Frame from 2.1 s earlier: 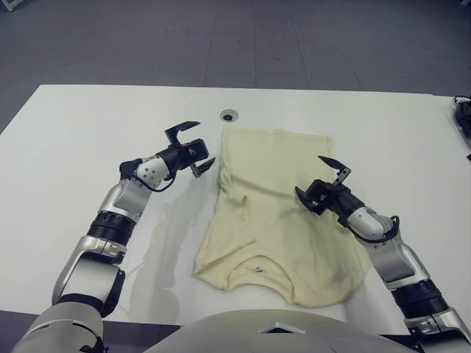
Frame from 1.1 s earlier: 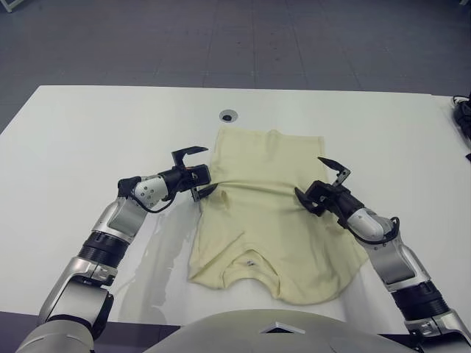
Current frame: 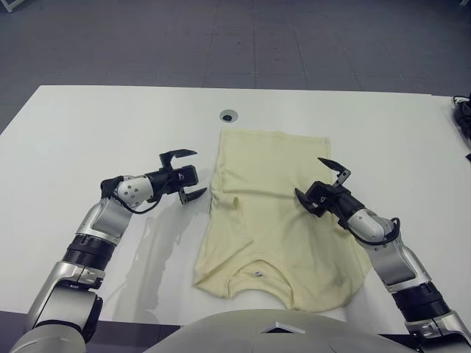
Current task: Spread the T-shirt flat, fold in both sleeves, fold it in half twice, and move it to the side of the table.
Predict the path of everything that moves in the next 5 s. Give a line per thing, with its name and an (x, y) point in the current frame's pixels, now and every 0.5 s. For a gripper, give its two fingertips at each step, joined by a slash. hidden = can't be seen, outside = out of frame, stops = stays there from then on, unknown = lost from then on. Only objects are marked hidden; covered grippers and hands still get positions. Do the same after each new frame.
left gripper: (197, 153)/(208, 188) (190, 136)/(206, 174) (190, 124)/(230, 151) (192, 129)/(232, 155) (194, 135)/(234, 160) (195, 138)/(235, 162) (195, 137)/(234, 161) (194, 136)/(233, 161) (198, 136)/(236, 161) (202, 136)/(239, 163) (207, 137)/(243, 164)
right gripper: (317, 158)/(295, 188) (333, 152)/(301, 182) (378, 179)/(347, 216) (374, 202)/(355, 235) (371, 226)/(364, 254) (367, 242)/(367, 264) (361, 246)/(364, 260) (355, 249)/(361, 257) (339, 245)/(345, 251) (320, 239)/(327, 244) (301, 232)/(308, 237)

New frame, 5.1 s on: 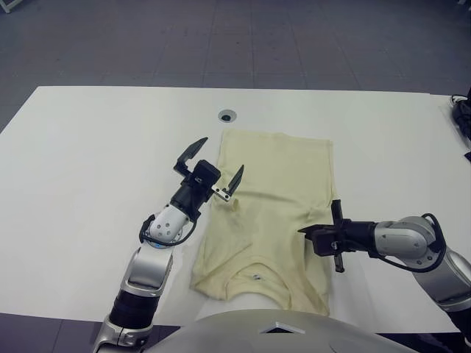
left gripper: (208, 137)/(244, 164) (209, 138)/(244, 165) (210, 139)/(244, 166) (209, 174)/(230, 208) (207, 217)/(212, 260) (207, 252)/(199, 302) (213, 254)/(204, 297) (212, 263)/(207, 291) (208, 269)/(205, 284) (205, 274)/(204, 279) (205, 274)/(204, 279)
right gripper: (297, 231)/(304, 236) (294, 224)/(298, 233) (291, 218)/(292, 230) (299, 226)/(297, 251) (310, 238)/(304, 277) (320, 247)/(311, 297) (320, 241)/(311, 291) (319, 241)/(311, 291) (315, 247)/(308, 300) (312, 257)/(308, 310) (313, 278)/(316, 314)

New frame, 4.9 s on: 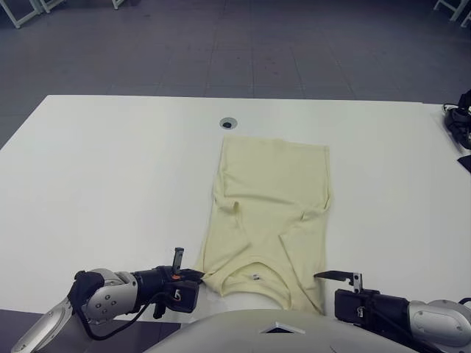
pale yellow T-shirt: (268, 221) (268, 221) (269, 221) (272, 226) (275, 240) (273, 211) (270, 194) (270, 194) (270, 193) (276, 194) (286, 199)
left gripper: (205, 274)/(204, 279) (205, 274)/(204, 279) (210, 276)/(208, 282) (213, 279)/(211, 286) (202, 293)/(201, 302) (202, 200)/(204, 208) (219, 151)/(219, 154) (208, 130)/(218, 140) (197, 110)/(218, 126) (213, 144)/(228, 172) (228, 180)/(234, 218)
right gripper: (313, 276)/(316, 316) (313, 285)/(315, 307) (315, 292)/(317, 299) (333, 290)/(336, 298) (374, 289)/(377, 298) (349, 204)/(349, 211) (330, 163)/(328, 170) (321, 139)/(314, 157) (313, 114)/(299, 144) (313, 126)/(301, 160) (318, 149)/(309, 184)

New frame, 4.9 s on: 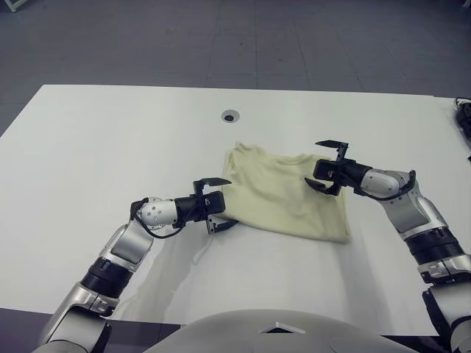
pale yellow T-shirt: (282, 194) (302, 218) (286, 232) (288, 231) (290, 230) (283, 230) (277, 228) stops
left gripper: (232, 182)/(238, 221) (212, 169)/(218, 205) (187, 139)/(205, 173) (206, 150)/(221, 184) (226, 160)/(237, 195) (229, 153)/(238, 187) (234, 147)/(241, 182) (234, 133)/(243, 175) (230, 176)/(230, 224) (231, 241)/(217, 283) (244, 246)/(226, 285)
right gripper: (315, 143)/(305, 178) (330, 171)/(327, 207) (313, 196)/(315, 236) (322, 203)/(326, 244) (331, 210)/(337, 252) (311, 225)/(323, 268) (297, 225)/(308, 268) (308, 223)/(313, 270) (317, 239)/(320, 289) (316, 257)/(321, 300) (314, 251)/(318, 294)

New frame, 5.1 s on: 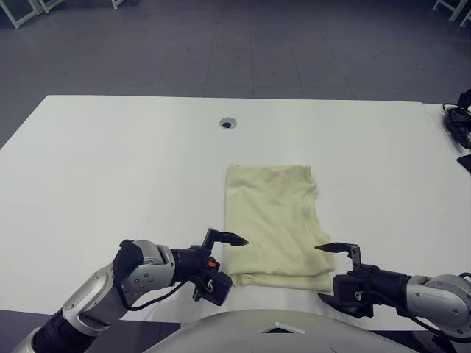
pale yellow T-shirt: (275, 228) (275, 228) (275, 226) (275, 225) (276, 225) (273, 240) (270, 259) (270, 251) (271, 238) (270, 227) (274, 220)
left gripper: (249, 243)/(231, 282) (246, 258)/(234, 282) (238, 268)/(233, 277) (237, 268)/(234, 274) (234, 260)/(232, 267) (218, 275)/(215, 282) (209, 279)/(206, 287) (210, 238)/(211, 246) (217, 207)/(220, 214) (222, 183)/(226, 189) (225, 178)/(230, 183)
right gripper: (314, 248)/(318, 293) (313, 252)/(316, 291) (319, 257)/(323, 279) (322, 265)/(326, 272) (328, 268)/(332, 276) (341, 277)/(346, 286) (343, 285)/(348, 294) (335, 251)/(335, 261) (326, 221)/(324, 230) (326, 210)/(323, 218) (330, 201)/(327, 210)

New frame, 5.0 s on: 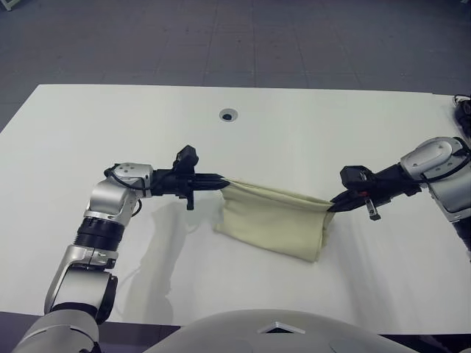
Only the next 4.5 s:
pale yellow T-shirt: (274, 220) (281, 215) (281, 215) (281, 215) (281, 215) (283, 213) (286, 206) stops
left gripper: (225, 178)/(230, 183) (223, 159)/(233, 168) (216, 146)/(239, 165) (239, 178)/(260, 211) (251, 194)/(269, 230) (253, 208)/(268, 244) (254, 210)/(268, 248) (254, 204)/(269, 241) (254, 183)/(272, 220) (253, 163)/(276, 198)
right gripper: (330, 201)/(327, 210) (323, 192)/(320, 204) (330, 171)/(318, 193) (328, 148)/(309, 180) (298, 146)/(277, 179) (290, 149)/(267, 181) (291, 148)/(268, 177) (293, 146)/(269, 173) (293, 145)/(269, 171) (294, 143)/(269, 169)

